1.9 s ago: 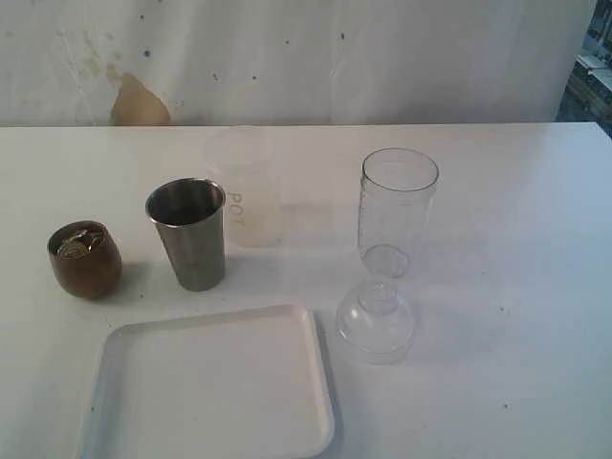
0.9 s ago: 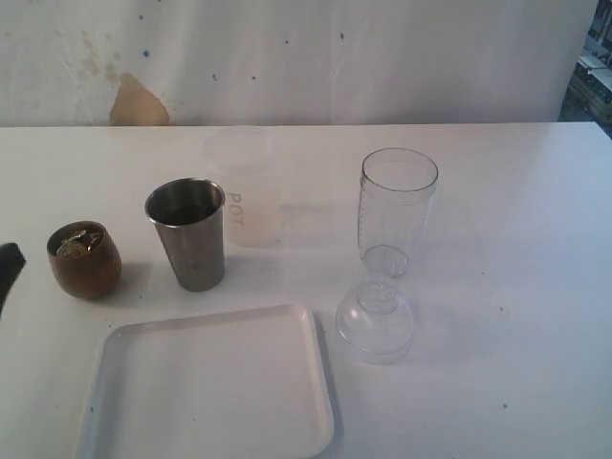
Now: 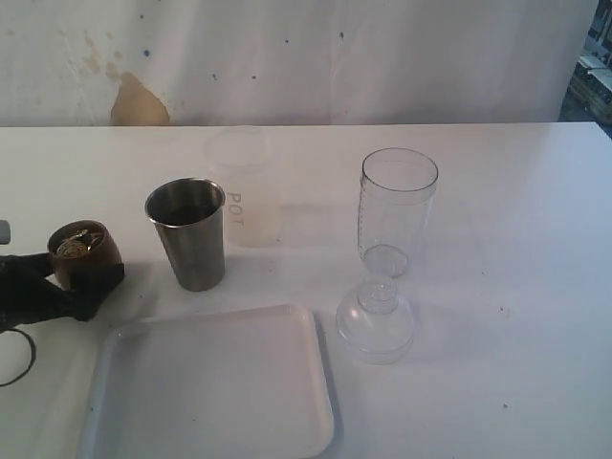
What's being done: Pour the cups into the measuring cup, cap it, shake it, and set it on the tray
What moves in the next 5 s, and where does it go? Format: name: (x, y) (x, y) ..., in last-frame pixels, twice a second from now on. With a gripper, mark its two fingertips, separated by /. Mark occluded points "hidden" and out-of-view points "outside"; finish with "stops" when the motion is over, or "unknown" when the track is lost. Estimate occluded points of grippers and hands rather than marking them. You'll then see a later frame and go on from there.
brown wooden cup: (85, 259) (87, 256) (89, 250) (54, 179) (180, 77) (311, 50) (371, 85) (381, 84) (385, 92) (389, 98) (391, 100)
gold coins and brown pieces: (80, 248) (82, 245) (84, 238) (48, 165) (176, 64) (311, 39) (377, 82) (387, 81) (394, 90) (395, 103) (396, 109)
robot's left gripper: (63, 254)/(122, 266) (79, 239)/(134, 255) (94, 231)/(134, 244) (58, 155)/(105, 173) (170, 32)/(219, 56) (313, 43)/(358, 72) (375, 63)/(407, 112) (390, 55)/(414, 114) (397, 56)/(414, 119) (408, 65)/(414, 132) (412, 64)/(412, 132)

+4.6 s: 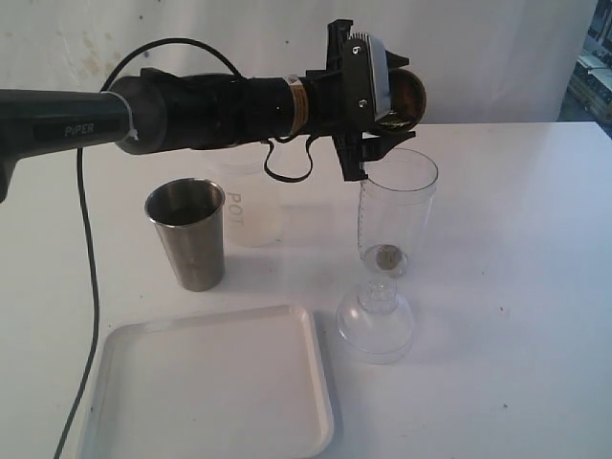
brown wooden cup: (390, 99) (391, 100) (392, 101) (392, 103) (394, 103) (396, 104) (399, 102) (399, 101) (397, 99) (399, 98) (407, 97)
gold coins and brown pieces: (395, 105) (396, 110) (397, 115) (398, 120) (399, 122) (400, 124) (401, 124) (398, 145) (388, 195) (389, 237) (388, 245)
robot's left gripper: (409, 65)/(415, 132) (412, 62)/(411, 130) (417, 70)/(409, 135) (423, 63)/(411, 127) (427, 64)/(407, 124) (431, 64)/(409, 122) (433, 59)/(411, 117) (434, 62)/(410, 118) (440, 66)/(409, 114) (436, 69)/(403, 115) (447, 71)/(413, 116)

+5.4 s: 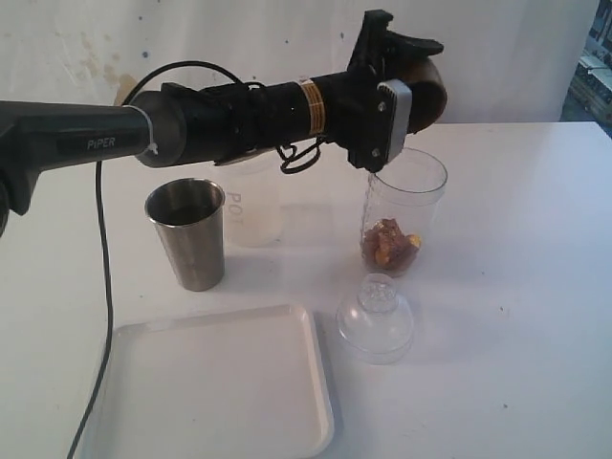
brown wooden cup: (413, 92) (408, 62) (354, 29) (214, 13) (74, 92) (71, 177) (116, 203) (127, 208) stops
robot's left gripper: (440, 45)/(430, 112) (428, 24)/(439, 94) outside/(411, 13) outside/(276, 14) (37, 75)/(102, 80) (80, 172)/(128, 175) (123, 192)/(164, 199) (118, 182)/(172, 193) (80, 96)/(140, 113) (8, 25)/(8, 25) outside

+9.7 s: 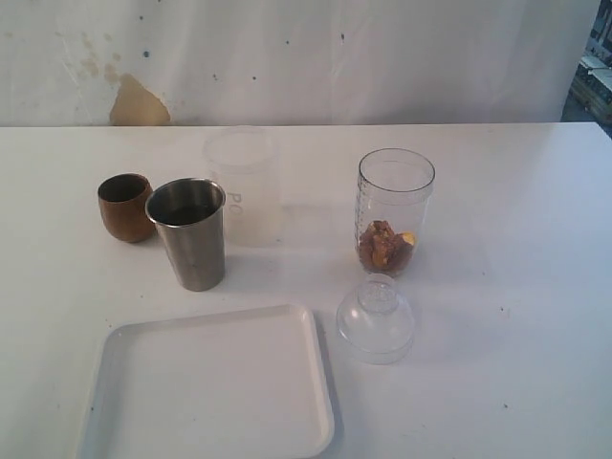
stainless steel cup: (188, 233) (188, 233) (188, 233) (188, 233) (188, 233) (188, 233) (189, 233) (191, 232) (192, 231) (211, 200) (240, 149)
robot's left gripper: outside outside outside outside outside outside (130, 216)/(186, 254) (162, 227)/(218, 267) (177, 209)/(231, 244) (188, 210)/(227, 236) (197, 168)/(238, 195)

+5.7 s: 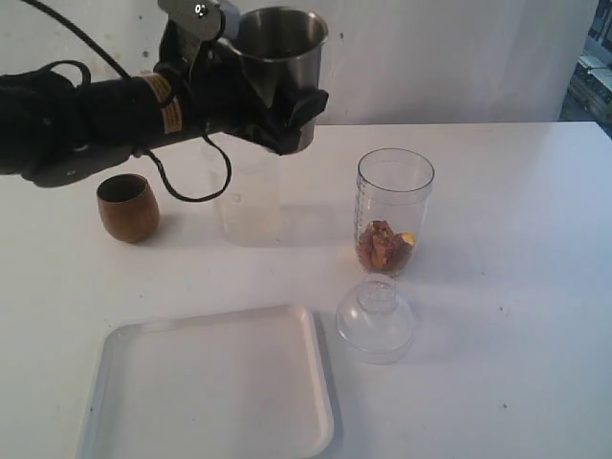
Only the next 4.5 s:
stainless steel cup: (280, 78) (310, 83) (338, 91) (361, 99) (365, 99) stops
robot's left gripper: (277, 63)/(326, 97) (305, 68)/(351, 95) (344, 75)/(381, 115) (356, 76)/(381, 130) (362, 73)/(379, 131) (365, 72)/(376, 132) (361, 65)/(372, 126) (363, 64)/(368, 125) (365, 60)/(367, 121) (367, 60)/(366, 120)

